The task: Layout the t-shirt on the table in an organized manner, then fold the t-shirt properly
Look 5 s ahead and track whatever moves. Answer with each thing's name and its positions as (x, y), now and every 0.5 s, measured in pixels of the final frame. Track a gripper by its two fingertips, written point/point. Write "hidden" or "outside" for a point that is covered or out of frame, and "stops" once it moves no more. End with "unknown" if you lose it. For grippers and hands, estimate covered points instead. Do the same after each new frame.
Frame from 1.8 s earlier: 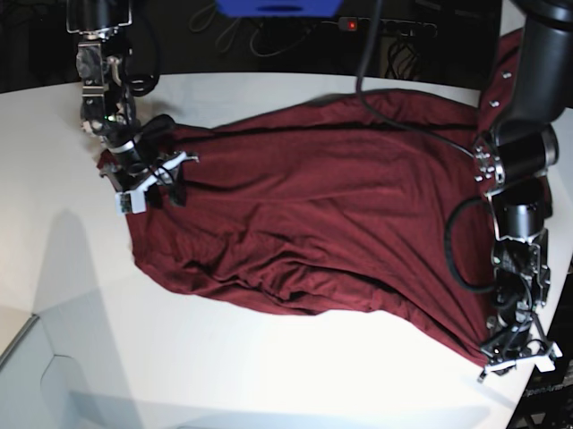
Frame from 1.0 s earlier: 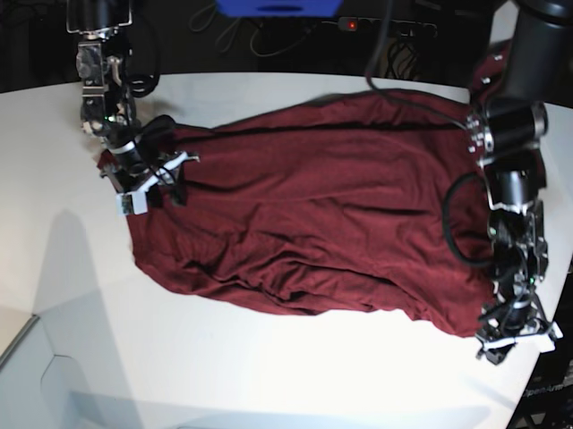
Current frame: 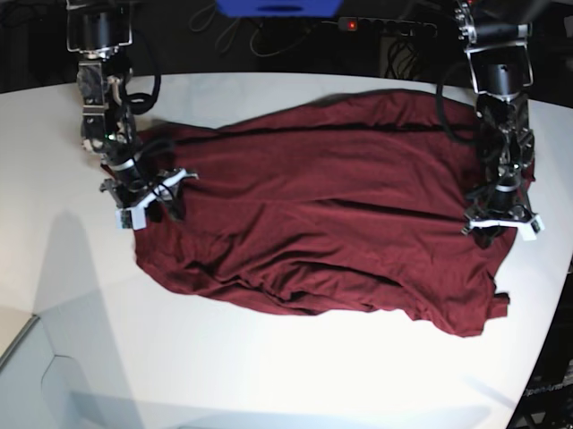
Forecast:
dark red long-sleeved t-shirt: (342, 208) (343, 204) (343, 202) (343, 199) (344, 196) (345, 193) stops
robot's left gripper: (492, 235)/(481, 246) (494, 215)/(481, 224) (481, 274)/(467, 284) (484, 241)/(467, 246) (513, 200)/(496, 205) (502, 244)/(487, 253) (515, 201)/(499, 208) (525, 227)/(508, 234) (513, 243)/(498, 251) (515, 207)/(500, 214) (516, 211)/(499, 217)
robot's right gripper: (184, 222)/(164, 224) (182, 179)/(162, 182) (172, 197)/(151, 201) (171, 197)/(150, 200) (171, 190)/(150, 193) (190, 205)/(169, 208) (189, 204)/(169, 208) (188, 211)/(168, 214) (209, 228)/(189, 232) (203, 237)/(183, 240) (194, 230)/(175, 233)

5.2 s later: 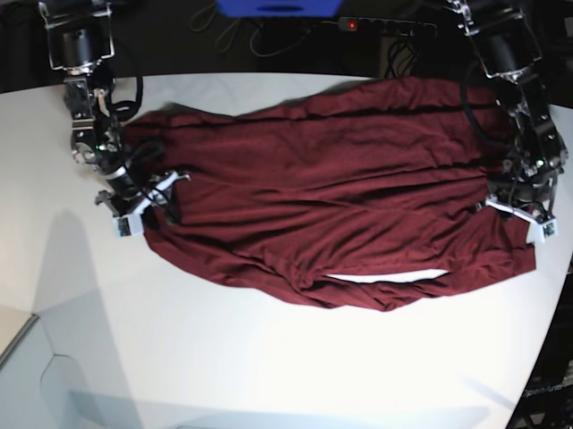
dark red long-sleeved t-shirt: (346, 189) (342, 183) (339, 178) stops
robot's left gripper: (517, 213)/(500, 219) (502, 211)/(486, 218) (510, 189)/(493, 195) (560, 246)/(547, 257) (546, 261)/(535, 274) (527, 265)/(514, 276) (528, 246)/(515, 256) (529, 226)/(515, 235) (549, 249)/(535, 260) (538, 261)/(526, 273) (532, 252)/(521, 265)
robot's right gripper: (179, 218)/(160, 222) (171, 182)/(151, 189) (159, 178)/(139, 184) (159, 178)/(139, 185) (159, 178)/(139, 184) (159, 178)/(139, 184) (159, 178)/(140, 184) (159, 179)/(140, 185) (164, 182)/(145, 188) stops

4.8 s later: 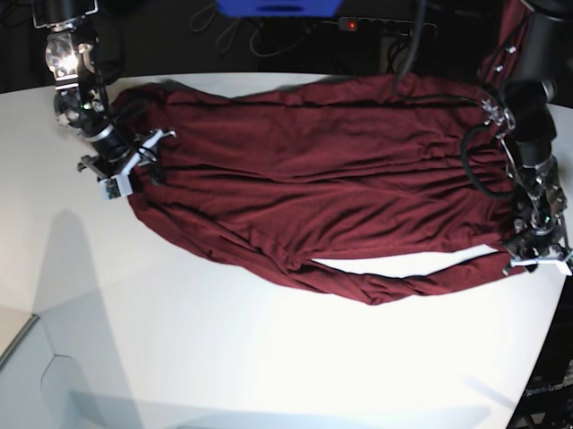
robot's left gripper: (539, 260)/(527, 272) (531, 250)/(521, 260) (540, 283)/(540, 283) (532, 401)/(531, 402) (501, 354)/(500, 354) (540, 267)/(540, 267) (500, 220)/(499, 221) (494, 181)/(476, 191) (505, 205)/(492, 221) (496, 203)/(486, 217) (498, 222)/(497, 223)

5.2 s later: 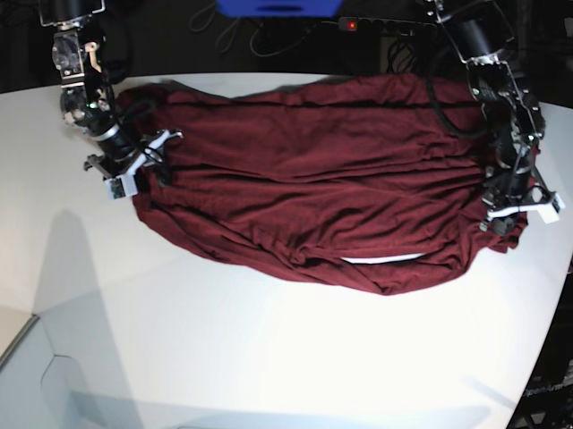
robot's left gripper: (501, 233)/(500, 234) (542, 383)/(542, 384) outside (469, 337)/(468, 336) (485, 322)/(484, 321) (501, 402)/(501, 401) (502, 403)/(502, 403) (513, 387)/(513, 386) (517, 392)/(509, 383) (539, 388)/(530, 378) (521, 383)/(515, 371)

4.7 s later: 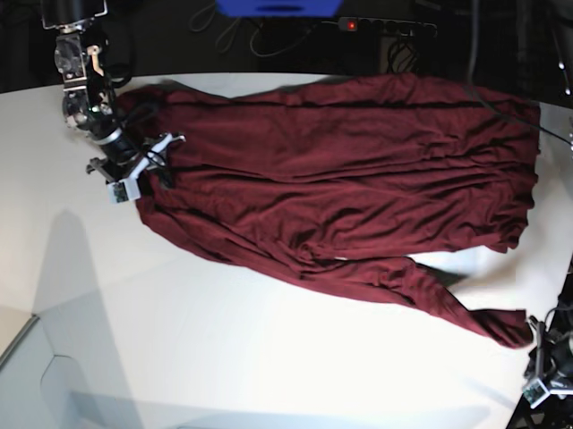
dark red long-sleeved t-shirt: (342, 181) (342, 181) (341, 181) (341, 181) (341, 181) (341, 181) (340, 179) (339, 178) (338, 176) (338, 170) (338, 164)
robot's left gripper: (536, 389)/(528, 378) (522, 383)/(515, 371) (503, 344)/(493, 335) (489, 324)/(476, 326) (475, 312)/(455, 326) (465, 306)/(447, 321) (457, 295)/(443, 306) (445, 295)/(445, 296) (479, 317)/(479, 317) (471, 205)/(471, 205) (478, 171)/(478, 171)

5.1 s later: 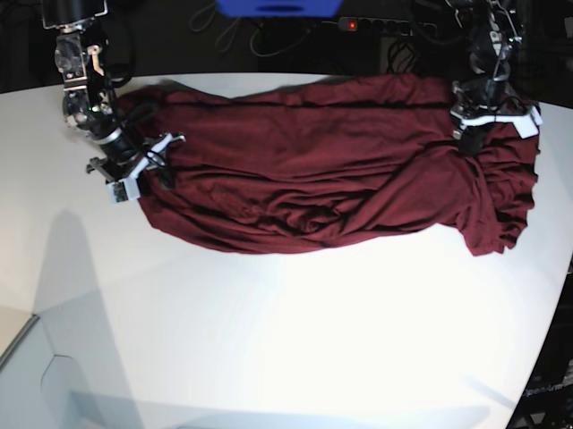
dark red long-sleeved t-shirt: (338, 164) (338, 164) (338, 164) (339, 164) (339, 165) (340, 180) (342, 181) stops
robot's left gripper: (472, 156)/(470, 160) (518, 214)/(508, 229) (506, 249)/(491, 264) (491, 251)/(477, 263) (482, 274)/(481, 275) outside (531, 358)/(530, 359) (543, 305)/(542, 306) (550, 308)/(540, 320) (560, 267)/(550, 286) (510, 228)/(510, 228)
robot's right gripper: (173, 187)/(153, 192) (173, 187)/(153, 192) (172, 187)/(152, 192) (172, 190)/(152, 195) (172, 190)/(152, 196) (166, 190)/(146, 196) (167, 190)/(147, 196) (168, 190)/(148, 196) (168, 190)/(148, 196) (135, 218)/(115, 220) (148, 224)/(127, 226)

